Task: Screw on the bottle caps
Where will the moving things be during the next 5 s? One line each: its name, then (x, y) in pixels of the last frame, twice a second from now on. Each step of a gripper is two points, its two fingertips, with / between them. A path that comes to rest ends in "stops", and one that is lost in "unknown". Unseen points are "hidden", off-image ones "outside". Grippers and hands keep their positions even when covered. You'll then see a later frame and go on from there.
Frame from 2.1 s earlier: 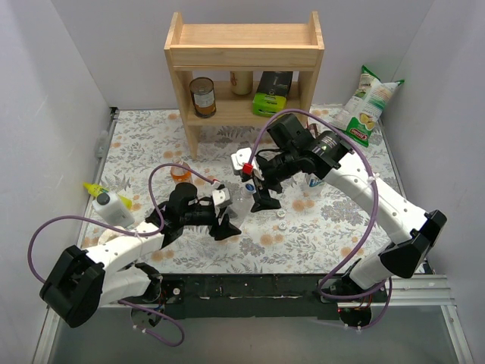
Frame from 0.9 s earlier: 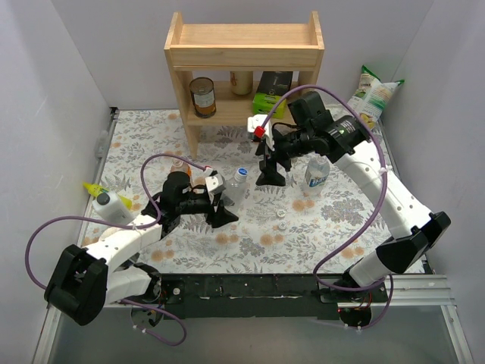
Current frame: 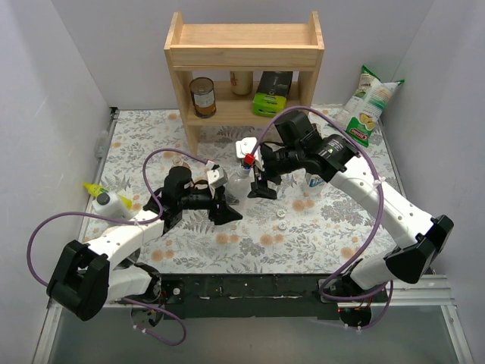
clear bottle with blue cap: (238, 187) (234, 183) (238, 181) (240, 179) (242, 180) (240, 183) (241, 183) (241, 184) (242, 183) (243, 181) (244, 179)
robot's left gripper: (239, 202)/(242, 214) (232, 198)/(236, 210) (235, 196)/(238, 209) (237, 194)/(240, 206) (234, 192)/(236, 206) (233, 193)/(233, 207) (234, 194)/(234, 208) (234, 193)/(235, 207) (234, 191)/(235, 206) (227, 171)/(234, 185) (233, 185)/(238, 199)
robot's right gripper: (248, 196)/(245, 167) (266, 183)/(267, 158) (249, 184)/(246, 157) (250, 185)/(247, 157) (264, 170)/(264, 143) (267, 186)/(259, 165) (264, 186)/(259, 171) (264, 186)/(259, 171) (260, 183)/(257, 173) (257, 161)/(259, 157) (271, 178)/(271, 152)

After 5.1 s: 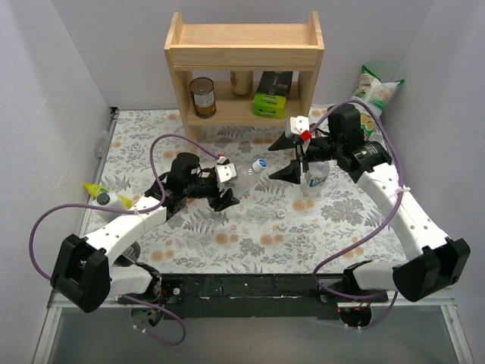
clear bottle with blue cap: (244, 179) (245, 179) (245, 179) (253, 178) (260, 177) (268, 172) (271, 167) stops
robot's left gripper: (235, 186)/(239, 200) (238, 188)/(241, 202) (238, 188)/(241, 203) (239, 183)/(246, 197) (237, 177)/(251, 200) (229, 191)/(242, 214) stops
robot's right gripper: (268, 175)/(269, 149) (262, 172)/(261, 154) (261, 170)/(260, 158) (258, 161)/(259, 154) (263, 152)/(265, 144) (268, 152)/(271, 145) (270, 152)/(272, 145) (270, 157)/(274, 146) (269, 158)/(274, 142) (289, 149)/(300, 131) (313, 152)/(324, 140)

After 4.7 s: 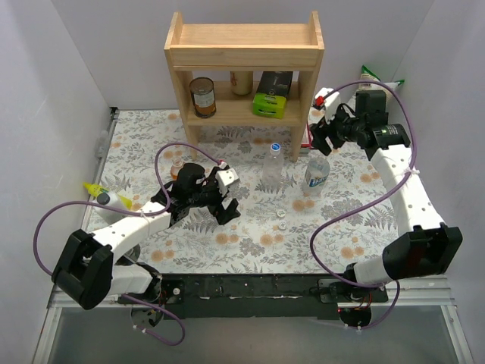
water bottle with blue label: (316, 175) (316, 175) (316, 175) (317, 175) (314, 178) (303, 186) (293, 190) (290, 190) (250, 171) (219, 166) (216, 165)
robot's left gripper: (229, 192)/(240, 214) (230, 192)/(242, 214) (231, 192)/(242, 214) (231, 192)/(242, 214) (238, 187)/(248, 209) (274, 177)/(278, 202) (286, 189)/(291, 215) (285, 193)/(290, 210) (247, 172)/(253, 191) (219, 174)/(227, 189) (215, 174)/(224, 188)
robot's right gripper: (311, 143)/(325, 127) (314, 154)/(323, 143) (315, 160)/(323, 151) (317, 161)/(325, 154) (318, 165)/(322, 161) (311, 174)/(314, 168) (304, 173)/(307, 169) (301, 179)/(307, 170) (306, 149)/(313, 129) (282, 233)/(277, 219) (281, 234)/(275, 222)

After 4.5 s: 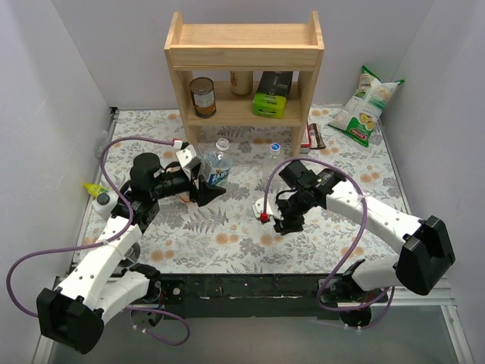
water bottle with blue label: (217, 165) (216, 165) (214, 164) (214, 164) (217, 165) (219, 167) (226, 197) (232, 222) (233, 217) (232, 214) (232, 211)
white bottle cap: hidden hidden hidden hidden hidden hidden hidden (254, 199) (247, 207) hidden hidden
robot's left gripper: (218, 174)/(226, 189) (215, 174)/(224, 188) (214, 173)/(223, 187) (214, 174)/(222, 188) (215, 176)/(224, 189) (217, 178)/(226, 190) (230, 210)/(232, 227) (234, 220)/(234, 239) (236, 215)/(236, 235) (234, 214)/(237, 232) (233, 210)/(238, 228)
robot's right gripper: (281, 234)/(276, 221) (282, 233)/(275, 222) (284, 231)/(278, 221) (288, 233)/(282, 224) (291, 232)/(287, 224) (288, 235)/(285, 228) (272, 198)/(270, 190) (251, 206)/(247, 196) (247, 213)/(242, 203) (245, 210)/(241, 200) (244, 203)/(242, 193)

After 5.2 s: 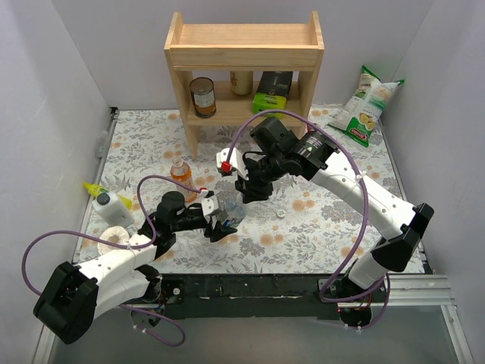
robot's right gripper: (243, 201)/(242, 192) (243, 212)/(241, 191) (251, 211)/(248, 182) (243, 211)/(236, 182) (244, 219)/(235, 190) (247, 215)/(240, 186) (252, 218)/(246, 189) (256, 197)/(254, 167) (242, 209)/(235, 179) (245, 215)/(236, 186) (264, 226)/(256, 197)

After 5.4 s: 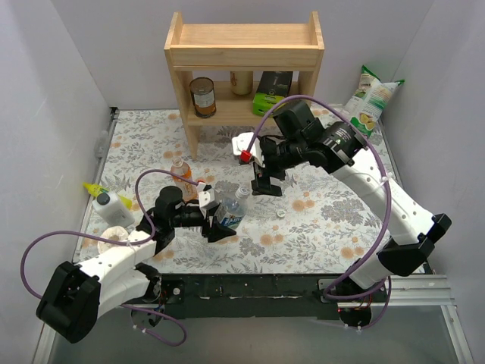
water bottle with blue label: (232, 209) (232, 207) (234, 208) (237, 200) (231, 198) (232, 207) (232, 207) (234, 202) (231, 193) (233, 198) (234, 208)
white bottle cap: (243, 191) (241, 186) hidden hidden (253, 187) (255, 202) hidden (255, 196) (252, 185) (254, 191) (257, 202)
robot's left gripper: (233, 215)/(236, 231) (235, 212)/(238, 229) (236, 212)/(239, 227) (237, 205)/(240, 219) (226, 199)/(227, 218) (227, 203)/(226, 223) (227, 203)/(227, 222) (228, 200)/(229, 220) (218, 183)/(224, 201) (228, 202)/(231, 221) (229, 207)/(231, 226)
robot's right gripper: (252, 193)/(248, 162) (247, 211)/(238, 181) (252, 212)/(245, 183) (264, 208)/(260, 179) (280, 201)/(278, 176) (259, 209)/(253, 188) (257, 210)/(252, 193) (256, 205)/(254, 194) (249, 184)/(251, 177) (276, 206)/(271, 180) (266, 212)/(257, 193)

